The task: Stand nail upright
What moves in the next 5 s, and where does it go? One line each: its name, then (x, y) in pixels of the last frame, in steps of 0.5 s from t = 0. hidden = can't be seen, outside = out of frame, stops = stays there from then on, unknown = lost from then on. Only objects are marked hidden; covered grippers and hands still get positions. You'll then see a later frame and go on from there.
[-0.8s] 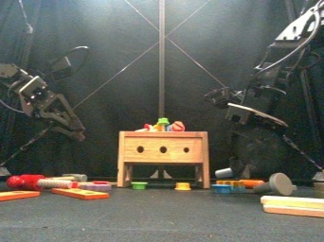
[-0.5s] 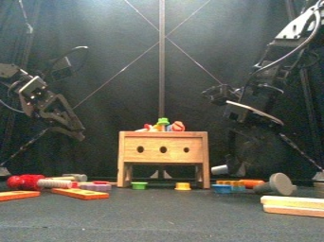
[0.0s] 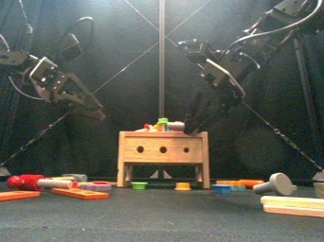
grey toy nail: (180, 126) (161, 115) (163, 116) (164, 117) (165, 117) (166, 118) (168, 128) (170, 136) (170, 138) (167, 141) (163, 144)
robot's left gripper: (90, 102) (124, 107) (134, 107) (138, 112) (142, 107) (142, 109) (142, 112) (140, 122) (142, 121) stops
robot's right gripper: (194, 114) (179, 109) (180, 110) (182, 111) (182, 112) (184, 114) (189, 119) (194, 109) (189, 114) (187, 121) (180, 127)

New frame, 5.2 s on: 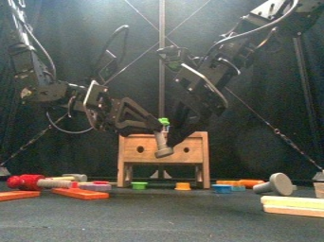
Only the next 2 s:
grey toy nail: (162, 145) (158, 151) (154, 158) (152, 168) (150, 179)
robot's left gripper: (144, 119) (144, 120) (141, 130) (139, 143) (141, 154)
robot's right gripper: (177, 130) (171, 136) (174, 135) (195, 137) (197, 139)

